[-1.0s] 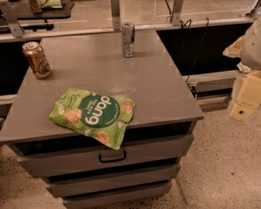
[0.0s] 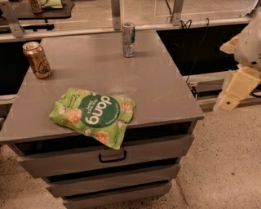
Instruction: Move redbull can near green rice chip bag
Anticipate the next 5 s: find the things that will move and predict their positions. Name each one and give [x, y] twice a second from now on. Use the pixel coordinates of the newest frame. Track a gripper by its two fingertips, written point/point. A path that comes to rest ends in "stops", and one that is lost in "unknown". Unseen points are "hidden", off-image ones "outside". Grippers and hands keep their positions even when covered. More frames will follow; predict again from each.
robot gripper: [217, 111]/[221, 49] [201, 99]/[209, 43] [185, 86]/[198, 37] [172, 77]/[190, 33] [160, 69]/[180, 30] [144, 59]/[166, 25] [131, 50]/[153, 22] [122, 46]/[144, 21] [115, 43]/[133, 23] [115, 40]/[124, 28] [117, 37]/[124, 28]

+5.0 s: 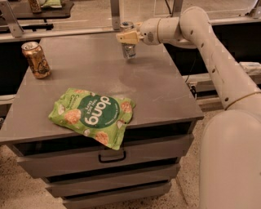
silver and blue Red Bull can: [128, 40] [125, 42] [122, 44] [113, 51] [104, 59] [97, 66] [94, 73] [93, 75] stops
robot gripper: [117, 37]/[124, 28] [114, 38]/[121, 29] [111, 40]/[117, 30] [101, 47]/[108, 37] [91, 55]/[99, 44] [83, 62]/[92, 51] [80, 71]/[89, 58] [80, 75]/[89, 59] [82, 86]/[92, 57] [104, 72]/[114, 36] [126, 59]/[136, 15]

